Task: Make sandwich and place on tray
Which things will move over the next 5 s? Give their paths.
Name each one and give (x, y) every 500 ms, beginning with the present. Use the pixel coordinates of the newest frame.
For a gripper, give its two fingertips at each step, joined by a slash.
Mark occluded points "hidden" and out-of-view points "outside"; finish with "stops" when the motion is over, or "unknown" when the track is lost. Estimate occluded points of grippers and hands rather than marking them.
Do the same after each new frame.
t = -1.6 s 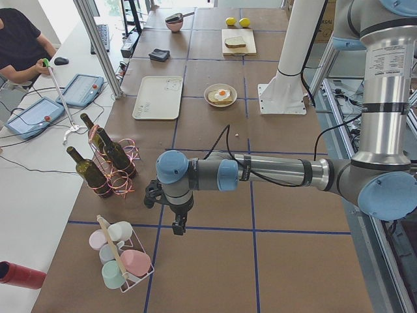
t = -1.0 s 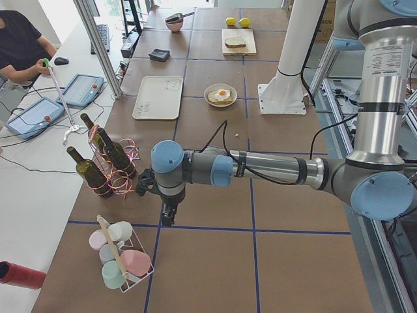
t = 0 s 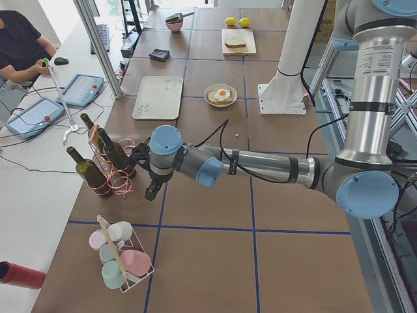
plain bread slice: (235, 42) (235, 42) (235, 42) (235, 42) (235, 42) (235, 42) (235, 42) (235, 42) (234, 42) (230, 41) (222, 41)
reacher stick with green handle: (63, 100) (63, 100) (63, 100) (63, 100) (62, 95) stops
robot's left gripper: (153, 198)/(165, 178) (158, 180)/(168, 162) (163, 166)/(171, 148) (166, 159)/(173, 141) stops
robot's right gripper: (208, 5)/(208, 1) (212, 15)/(213, 10) (220, 23)/(220, 19) (228, 30)/(229, 25) (232, 34)/(232, 29) (235, 38)/(234, 34) (237, 41)/(236, 36) (237, 41)/(236, 39) (236, 40)/(236, 40) (235, 39)/(235, 39) (230, 34)/(230, 34)

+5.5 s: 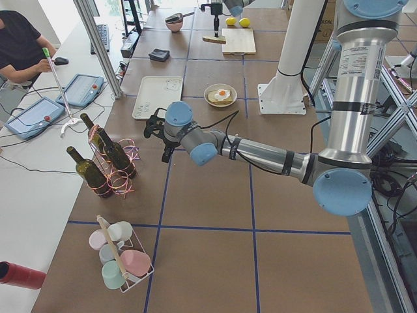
plain bread slice: (214, 40) (214, 66) (215, 76) (217, 85) (218, 91) stops
robot's left gripper: (166, 159)/(174, 141) (166, 159)/(174, 141) (166, 159)/(174, 141) (166, 160)/(174, 142) (165, 158)/(172, 140) (164, 136)/(169, 118) (182, 112)/(184, 96) (202, 108)/(202, 96) (214, 109)/(214, 101) (218, 109)/(218, 104) (219, 109)/(219, 105)
robot's right gripper: (217, 40)/(217, 40) (217, 65)/(217, 64) (219, 83)/(219, 83) (221, 89)/(221, 88) (220, 88)/(221, 85) (210, 73)/(212, 69) (202, 58)/(203, 52) (200, 47)/(201, 41) (200, 44)/(200, 39) stops

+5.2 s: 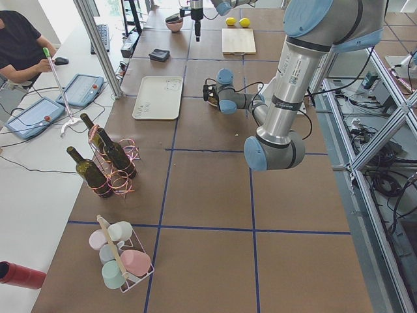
plain bread slice: (218, 91) (218, 91) (218, 91) (218, 89) (204, 87) (184, 86) (163, 85) (154, 87) (150, 90) (151, 92) (151, 93)
round cream plate: (220, 95) (220, 95) (220, 95) (220, 92) (206, 90) (186, 89) (166, 87) (157, 89) (153, 92) stops
bread slice with fried egg: hidden hidden hidden hidden hidden hidden (159, 88) (156, 90) (153, 94) (153, 96) (154, 97)
robot's left gripper: (219, 109)/(219, 105) (220, 109)/(220, 106) (220, 108)/(220, 107) (220, 104)/(220, 103) (212, 98)/(212, 97) (194, 92)/(194, 91) (175, 96)/(175, 96) (164, 102)/(164, 101) (163, 104)/(162, 103) (165, 108)/(161, 100) (169, 109)/(165, 95)
robot's right gripper: (199, 43)/(200, 38) (199, 43)/(200, 38) (199, 42)/(200, 37) (198, 40)/(199, 36) (196, 37)/(197, 32) (195, 31)/(195, 25) (195, 27)/(195, 21) stops

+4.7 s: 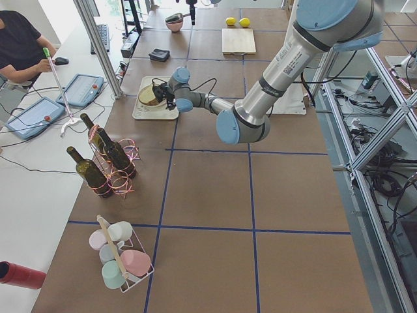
robot's left gripper: (167, 109)/(162, 97) (171, 110)/(167, 95) (165, 110)/(167, 96) (149, 124)/(158, 113) (140, 150)/(154, 138) (146, 171)/(159, 155) (152, 194)/(161, 175) (164, 216)/(174, 195) (174, 226)/(182, 204) (179, 228)/(186, 205) (181, 229)/(187, 206)
robot's right gripper: (195, 26)/(195, 20) (195, 24)/(194, 18) (196, 20)/(196, 13) (199, 11)/(198, 4) (202, 7)/outside (203, 7)/(202, 0) (206, 9)/(206, 3) (208, 6)/(209, 2) stops

